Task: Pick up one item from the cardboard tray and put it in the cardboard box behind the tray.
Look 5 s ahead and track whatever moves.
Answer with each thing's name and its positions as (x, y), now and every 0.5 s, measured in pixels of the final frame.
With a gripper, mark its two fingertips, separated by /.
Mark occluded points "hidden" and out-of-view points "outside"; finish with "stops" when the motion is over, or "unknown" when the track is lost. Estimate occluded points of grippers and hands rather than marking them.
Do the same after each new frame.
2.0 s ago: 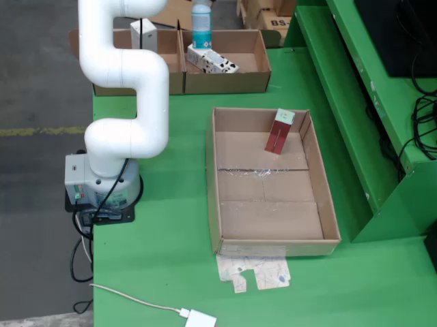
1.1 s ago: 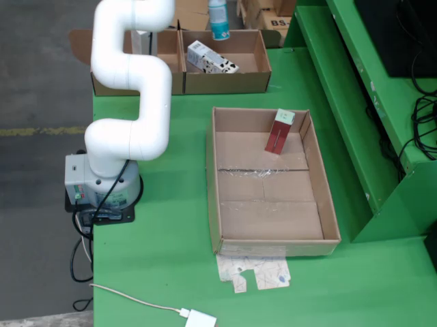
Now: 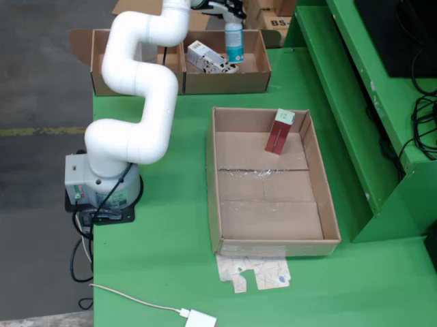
black two-finger gripper: (244, 16)/(226, 16) (247, 25)/(228, 24) (247, 25)/(228, 24) (247, 25)/(228, 24) (249, 23)/(224, 24) (253, 21)/(217, 23) stops

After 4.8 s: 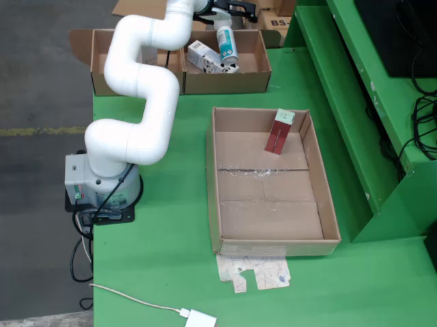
teal and white spray can: (226, 42) (226, 42) (226, 42) (226, 42) (226, 42) (226, 42) (234, 43) (243, 45) (235, 50) (227, 54) (227, 55)
black two-finger gripper: (255, 20)/(214, 23) (255, 20)/(214, 23) (253, 25)/(212, 29) (249, 28)/(207, 32) (248, 31)/(207, 36) (256, 39)/(216, 42) (264, 48)/(224, 48) (268, 54)/(229, 54) stops

